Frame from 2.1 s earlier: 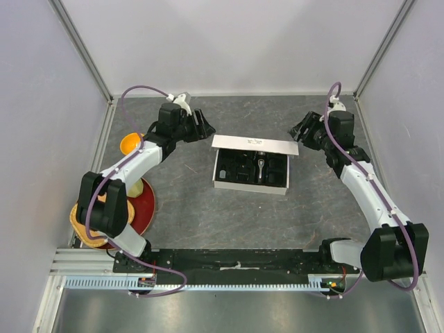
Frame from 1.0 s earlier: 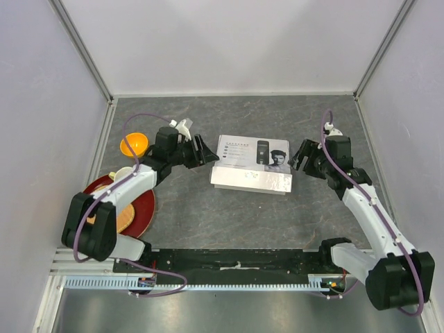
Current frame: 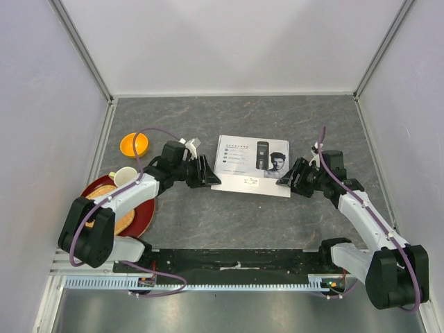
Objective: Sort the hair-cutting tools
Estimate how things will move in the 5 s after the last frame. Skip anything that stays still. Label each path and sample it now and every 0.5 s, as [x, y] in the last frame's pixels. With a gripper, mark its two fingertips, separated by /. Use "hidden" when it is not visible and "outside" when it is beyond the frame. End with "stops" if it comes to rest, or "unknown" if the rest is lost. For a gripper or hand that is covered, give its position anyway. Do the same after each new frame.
robot's left gripper: [213, 184]/[220, 182] [210, 188]/[218, 186] [211, 190]/[218, 188] [210, 191]/[218, 188] [210, 191]/[219, 189] [210, 191]/[219, 189] [210, 192]/[219, 190] [210, 193]/[219, 191] [209, 194]/[218, 192] [208, 186]/[219, 184] [209, 185]/[219, 183]
robot's right gripper: [277, 183]/[287, 188] [278, 186]/[288, 192] [278, 188]/[287, 193] [280, 189]/[290, 194] [276, 190]/[288, 194] [278, 190]/[288, 192] [279, 190]/[288, 192] [278, 191]/[288, 192] [277, 194]/[289, 196] [293, 187]/[307, 194] [288, 188]/[300, 194]

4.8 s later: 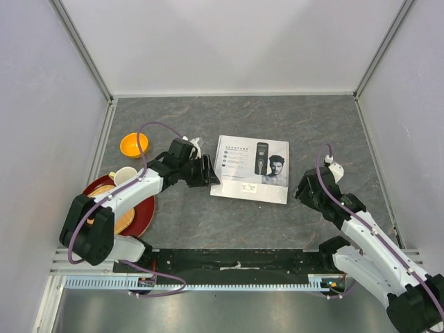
white hair clipper box: [250, 169] [250, 169] [251, 169] [251, 169] [251, 169] [251, 169] [252, 169] [245, 180] [248, 186] stops
robot's left gripper: [208, 184]/[219, 182] [211, 187]/[219, 186] [212, 188]/[217, 187] [209, 186]/[216, 185] [227, 139]/[236, 139] [237, 123]/[246, 123] [241, 137]/[246, 137] [224, 159]/[228, 159] [216, 179]/[220, 179] [215, 185]/[219, 185] [211, 180]/[217, 180]
robot's right gripper: [293, 191]/[306, 198] [278, 193]/[288, 197] [281, 195]/[288, 198] [285, 182]/[293, 185] [271, 188]/[279, 190] [270, 200]/[275, 202] [275, 196]/[280, 199] [278, 190]/[283, 192] [284, 172]/[290, 175] [283, 168]/[285, 169] [286, 165]/[288, 166]

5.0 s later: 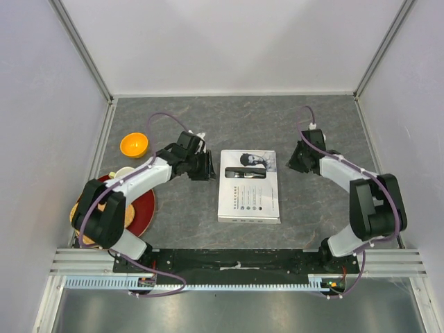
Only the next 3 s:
robot's left gripper: [209, 179]/[216, 178] [198, 192]/[206, 192] [206, 211]/[211, 210] [213, 216]/[216, 216] [215, 219]/[217, 219] [200, 188]/[215, 189] [180, 170]/[202, 174]
robot's right gripper: [288, 165]/[290, 166] [296, 185]/[301, 188] [286, 213]/[290, 214] [278, 220]/[281, 221] [276, 220]/[278, 221] [292, 194]/[305, 202] [319, 158]/[341, 169]

